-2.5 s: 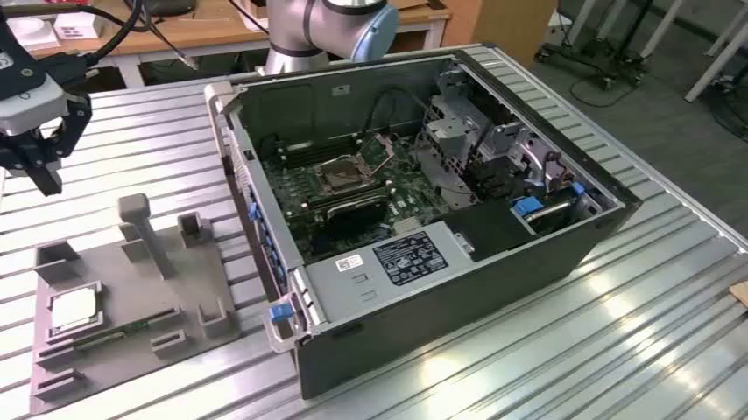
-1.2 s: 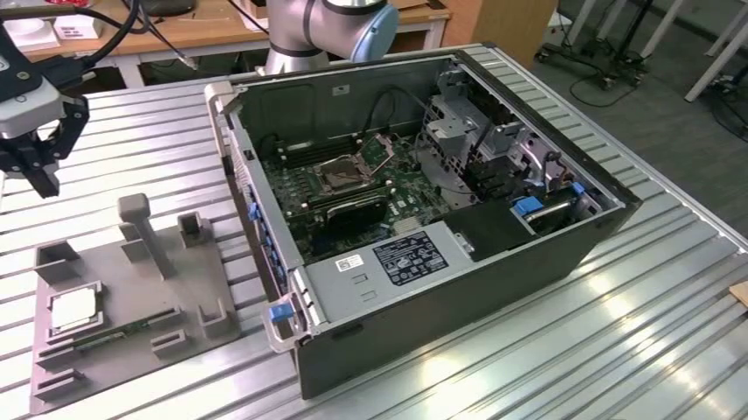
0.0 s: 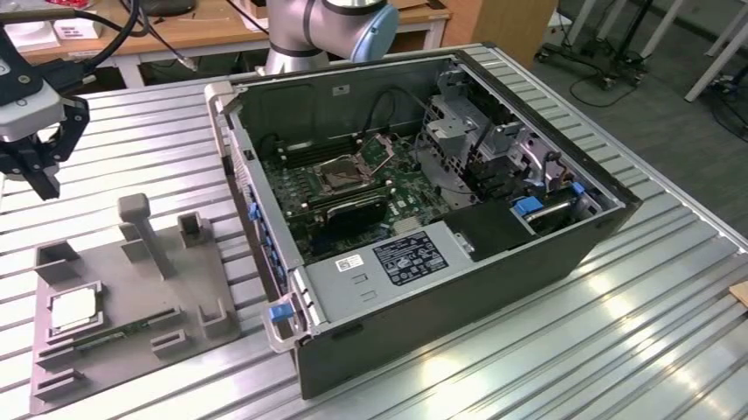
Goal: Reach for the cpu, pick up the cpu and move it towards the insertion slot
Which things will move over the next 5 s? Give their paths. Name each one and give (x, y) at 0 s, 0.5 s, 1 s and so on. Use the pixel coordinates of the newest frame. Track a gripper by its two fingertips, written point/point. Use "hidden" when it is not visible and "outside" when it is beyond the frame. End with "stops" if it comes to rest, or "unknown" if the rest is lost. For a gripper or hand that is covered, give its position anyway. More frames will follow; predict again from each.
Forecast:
gripper: (69, 213)/(68, 214) (69, 214)/(69, 214) (70, 215)/(70, 215) (70, 216)/(69, 216) (64, 218)/(63, 218) (57, 220)/(57, 221) (57, 220)/(56, 221) (58, 222)/(57, 223) stops

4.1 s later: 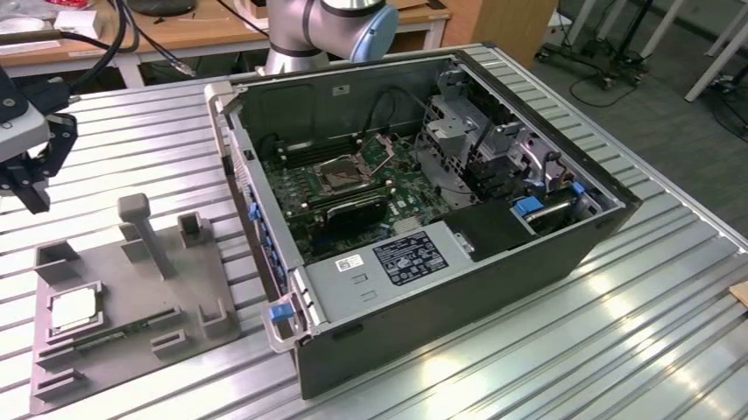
gripper: (60, 226)/(59, 226) (60, 227)/(60, 227) (61, 228)/(60, 228) (61, 229)/(61, 230) (60, 232)/(60, 232) (60, 234)/(59, 234) (62, 238)/(61, 239) (64, 242)/(63, 242) stops

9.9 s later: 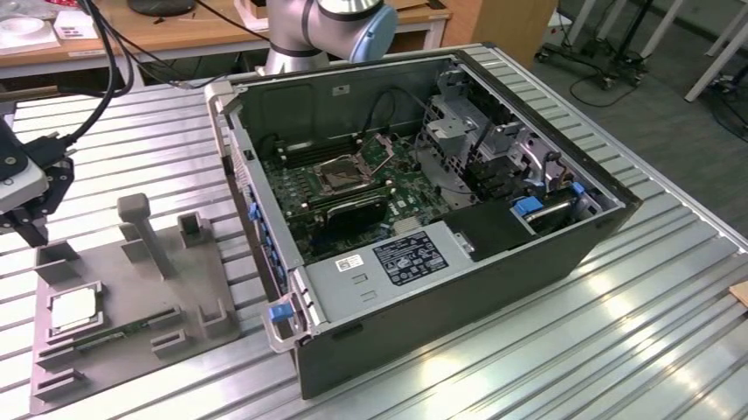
gripper: (59, 256)/(59, 256) (60, 256)/(59, 256) (61, 258)/(60, 259) (62, 262)/(61, 262) (62, 263)/(61, 264) (62, 264)/(61, 264) (62, 264)/(62, 264) (64, 266)/(63, 266) (65, 267)/(65, 267) stops

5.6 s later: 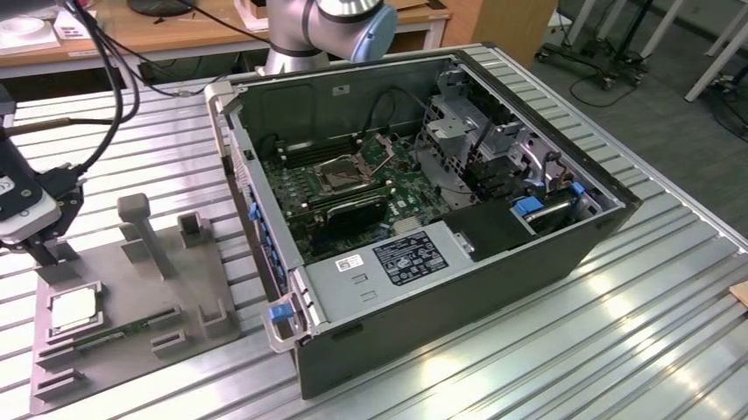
gripper: (69, 273)/(69, 273) (70, 277)/(69, 277) (70, 283)/(69, 283) (71, 288)/(70, 288) (73, 294)/(72, 294) (75, 298)/(74, 298) (77, 301)/(76, 301) (78, 304)/(77, 305) stops

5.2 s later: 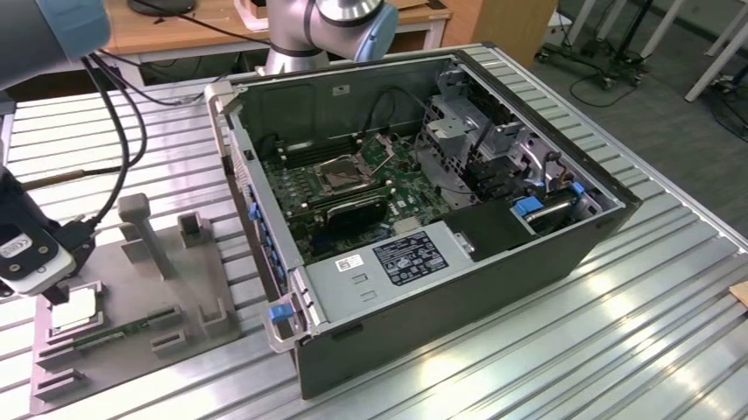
gripper: (82, 308)/(81, 308) (83, 309)/(82, 309) (84, 310)/(84, 311) (85, 311)/(85, 311) (85, 312)/(84, 312) (86, 313)/(85, 314) (86, 314)/(86, 314) (86, 314)/(86, 314) (87, 313)/(85, 314) (96, 310)/(76, 317) (105, 306)/(65, 321)

